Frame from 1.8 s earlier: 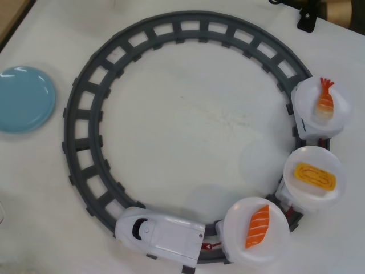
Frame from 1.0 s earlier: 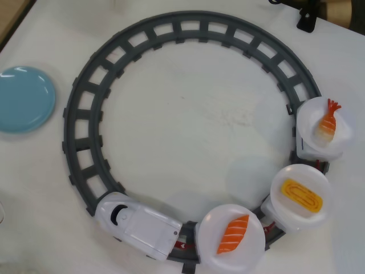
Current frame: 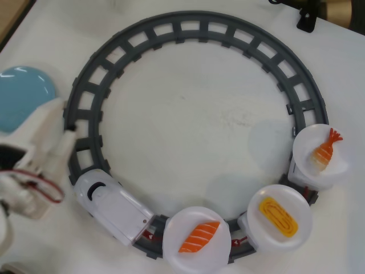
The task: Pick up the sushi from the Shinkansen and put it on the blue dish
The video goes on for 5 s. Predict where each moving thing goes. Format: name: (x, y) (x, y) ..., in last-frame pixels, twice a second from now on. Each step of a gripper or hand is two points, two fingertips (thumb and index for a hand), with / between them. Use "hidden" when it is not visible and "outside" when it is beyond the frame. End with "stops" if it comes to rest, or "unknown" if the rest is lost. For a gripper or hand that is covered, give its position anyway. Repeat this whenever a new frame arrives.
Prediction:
shrimp sushi: (324, 151) (319, 165) (314, 178) (306, 191) (298, 202) (286, 212) (274, 221) (261, 228) (247, 234) (216, 215) (181, 190)
yellow egg sushi: (278, 217) (264, 224) (250, 231) (235, 235) (221, 238) (212, 238) (198, 235) (183, 232) hidden hidden hidden
salmon sushi: (200, 237) (183, 235) (168, 232) (154, 227) (139, 220) (123, 210) (111, 200) (102, 188) (93, 175) (87, 161) (82, 147)
white toy Shinkansen train: (113, 207) (104, 194) (95, 182) (88, 170) (84, 157) (82, 143) (79, 129) (78, 116) (80, 103) (84, 91) (89, 80)
white round plate: (197, 241) (181, 239) (165, 236) (151, 230) (136, 223) (121, 214) (110, 203) (99, 191) (91, 178) (85, 164) (80, 150)
white round plate: (279, 217) (266, 225) (252, 232) (237, 236) (222, 240) (204, 241) (188, 240) (172, 238) (156, 233) (141, 224) (128, 215)
white round plate: (323, 154) (318, 167) (313, 180) (305, 192) (296, 203) (285, 214) (272, 223) (258, 230) (243, 235) (226, 237) (209, 239)
white robot gripper: (62, 100)/(72, 132) (100, 152)/(104, 186) (135, 194)/(133, 230) (162, 204)/(153, 238) (210, 228)/(198, 259) (211, 228)/(204, 257) (225, 226)/(212, 257) (239, 233)/(230, 265) (237, 215)/(230, 249) (206, 193)/(200, 224) (168, 173)/(164, 198)

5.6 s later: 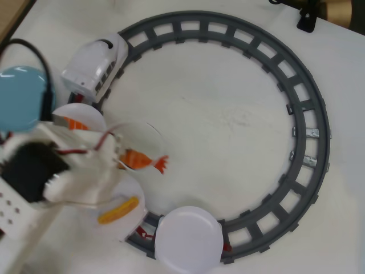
shrimp sushi: (140, 160) (23, 110) (5, 91) (14, 91) (20, 94) (18, 100) stops
yellow egg sushi: (118, 210) (105, 198) (94, 184) (86, 171) (79, 157) (75, 142) (73, 127) (72, 112) (74, 98) (75, 90) (70, 108)
salmon sushi: (75, 129) (75, 116) (77, 101) (79, 88) (84, 75) (90, 63) (98, 52) (106, 42) (116, 33) (127, 25) (138, 17)
white toy Shinkansen train: (96, 67) (104, 57) (114, 47) (124, 39) (136, 33) (148, 27) (161, 23) (174, 19) (188, 17) (202, 16) (216, 17)
white round plate: (75, 133) (74, 118) (75, 104) (78, 90) (83, 77) (91, 64) (98, 54) (106, 43) (116, 34) (127, 25) (139, 18)
white round plate: (112, 204) (100, 191) (91, 178) (84, 164) (78, 150) (75, 136) (75, 122) (75, 107) (77, 93) (82, 80) (87, 68)
white round plate: (189, 240) (172, 237) (155, 232) (140, 225) (126, 216) (113, 206) (103, 195) (93, 182) (85, 168) (79, 154) (76, 140)
white robot gripper: (122, 148)/(121, 167) (11, 108)/(22, 131) outside (1, 87)/(7, 104) (5, 88)/(13, 107) (1, 93)/(2, 110) outside outside outside outside outside
human hand: outside outside outside outside outside outside outside outside outside (151, 77)/(132, 64) (69, 110)/(54, 97)

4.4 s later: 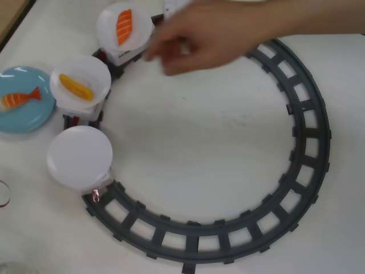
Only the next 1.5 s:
yellow egg sushi: (76, 87) (71, 105) (69, 114) (69, 103)
salmon sushi: (124, 26) (136, 19) (149, 10) hidden
white toy Shinkansen train: (199, 16) (213, 16) hidden (242, 24)
white round plate: (125, 27) (136, 19) (149, 12) hidden
white round plate: (80, 82) (86, 70) (94, 59) (103, 48)
white round plate: (80, 157) (77, 143) (74, 128) (74, 113)
human hand: (167, 71)/(148, 58) (85, 103)/(70, 90) (42, 98)/(32, 86) (15, 101)/(8, 92)

